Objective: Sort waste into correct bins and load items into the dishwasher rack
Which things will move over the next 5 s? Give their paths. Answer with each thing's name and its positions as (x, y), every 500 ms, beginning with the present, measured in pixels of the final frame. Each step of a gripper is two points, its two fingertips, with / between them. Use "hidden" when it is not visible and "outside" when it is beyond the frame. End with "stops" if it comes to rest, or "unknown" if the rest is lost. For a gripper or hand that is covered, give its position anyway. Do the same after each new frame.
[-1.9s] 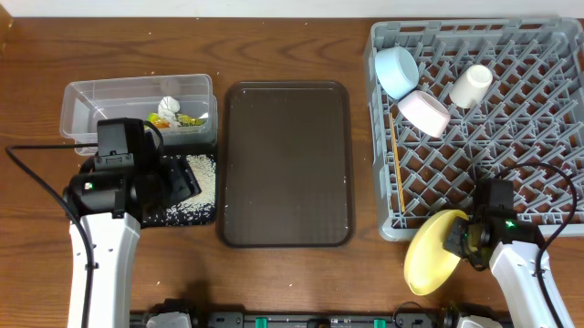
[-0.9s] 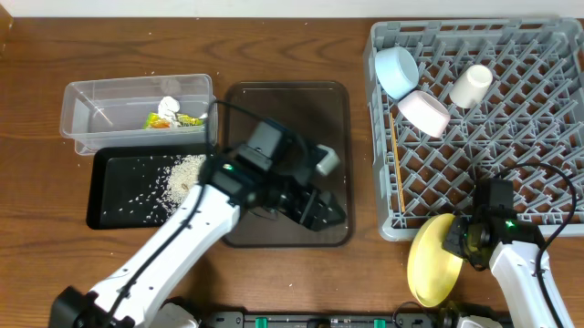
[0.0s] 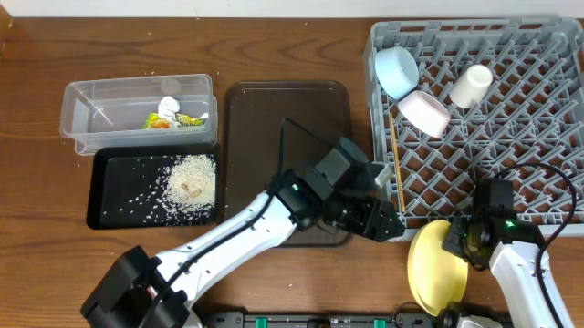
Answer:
robot's left gripper: (375, 223)/(402, 230) (389, 237)/(418, 242) (402, 252)/(423, 258) (406, 252)/(419, 255) (401, 250)/(417, 254) (386, 249)/(406, 253) (393, 247)/(408, 250) (396, 246)/(408, 249) (401, 247)/(404, 248) (396, 247)/(409, 249) (389, 245)/(403, 251)
robot's right gripper: (463, 247)/(463, 247) (462, 247)/(462, 247) (462, 247)/(462, 247) (457, 249)/(457, 249) (456, 245)/(456, 245) (455, 245)/(456, 245) (455, 245)/(455, 245) (449, 247)/(449, 247) (443, 247)/(443, 247) (439, 245)/(439, 245) (437, 242)/(437, 242)

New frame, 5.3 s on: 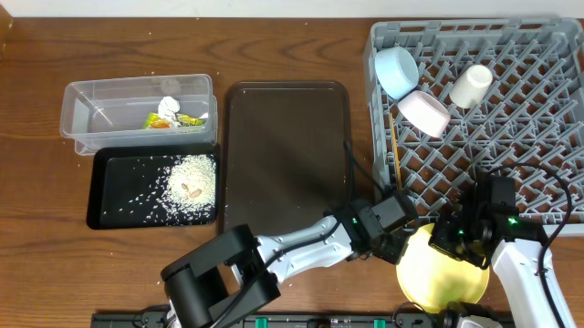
yellow plate: (443, 269) (442, 266) (436, 267) (417, 241) (398, 215) (380, 189) (380, 186) (380, 184) (393, 168) (432, 146) (464, 147)
robot's left gripper: (390, 243)/(404, 249) (399, 247)/(400, 247) (391, 250)/(392, 251) (386, 247)/(388, 248) (358, 215)/(359, 215) (331, 180)/(332, 180) (336, 176)/(337, 176) (331, 172)/(332, 172) (300, 173)/(319, 173) (221, 167)/(240, 162) (197, 171)/(218, 161)
robot's right gripper: (436, 242)/(436, 242) (431, 247)/(432, 247) (434, 237)/(435, 238) (443, 219)/(445, 220) (434, 205)/(455, 212) (426, 190)/(445, 193) (422, 175)/(432, 177) (419, 173)/(419, 173) (419, 166)/(419, 166) (487, 137)/(487, 137) (517, 132)/(517, 132)

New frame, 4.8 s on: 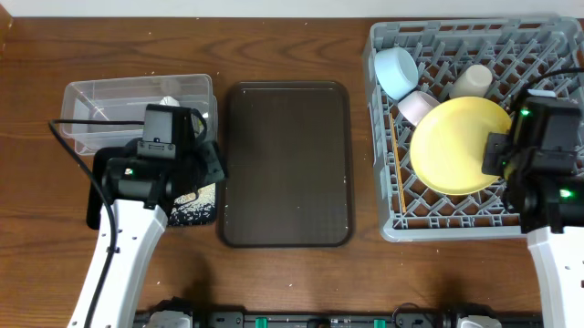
yellow plate: (461, 146) (469, 148) (443, 159) (429, 170) (430, 174) (431, 173) (433, 172) (437, 173) stops
robot's left gripper: (200, 170)/(221, 161) (197, 171)/(219, 162) (197, 171)/(219, 162) (197, 172)/(219, 162) (194, 174)/(221, 162) (199, 174)/(229, 164) (196, 206)/(228, 197) (194, 214)/(226, 206) (177, 223)/(212, 215) (167, 229)/(212, 216) (166, 229)/(212, 216)
robot's right gripper: (515, 140)/(515, 140) (509, 128)/(509, 128) (470, 130)/(470, 130) (425, 145)/(439, 140) (448, 139)/(479, 138) (466, 157)/(496, 162) (458, 180)/(487, 188) (465, 204)/(495, 214) (447, 200)/(496, 211) (439, 204)/(484, 218) (439, 204)/(484, 219)

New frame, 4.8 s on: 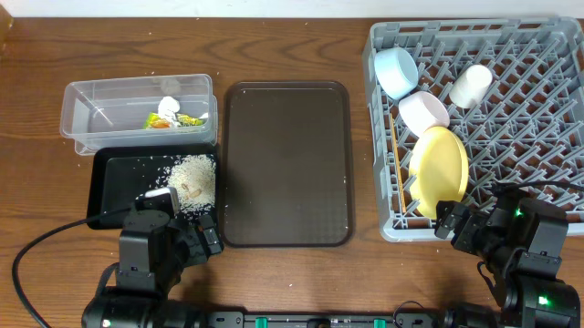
robot's left gripper: (166, 229)/(212, 216) (166, 229)/(212, 216) (166, 229)/(212, 216) (166, 229)/(212, 216) (166, 229)/(212, 216) (166, 229)/(212, 216) (166, 229)/(212, 216) (166, 229)/(212, 216) (166, 229)/(212, 216) (163, 202)/(210, 196) (159, 186)/(205, 181)
robot's right gripper: (439, 204)/(484, 219) (439, 205)/(484, 220) (443, 175)/(497, 174) (427, 188)/(476, 183) (436, 186)/(487, 187) stops

